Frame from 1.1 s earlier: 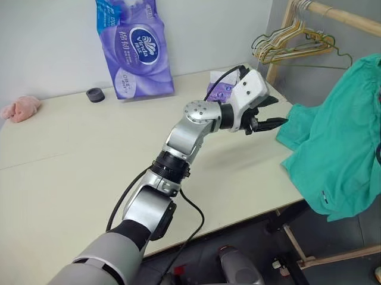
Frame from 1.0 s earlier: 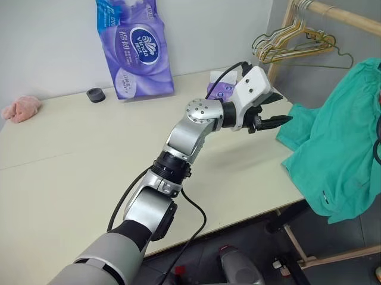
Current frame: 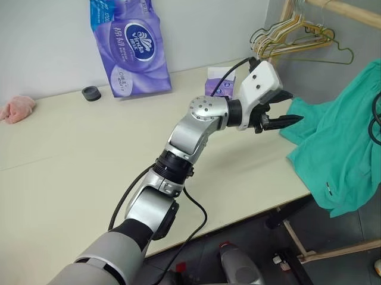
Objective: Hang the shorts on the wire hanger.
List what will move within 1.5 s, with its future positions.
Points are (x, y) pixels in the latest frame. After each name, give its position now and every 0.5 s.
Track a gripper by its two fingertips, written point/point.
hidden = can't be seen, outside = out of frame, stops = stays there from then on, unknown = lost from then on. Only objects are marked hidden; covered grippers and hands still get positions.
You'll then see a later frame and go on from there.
left gripper: (293, 96)/(304, 118) (293, 98)/(303, 119) (292, 115)/(298, 137) (256, 123)/(262, 142)

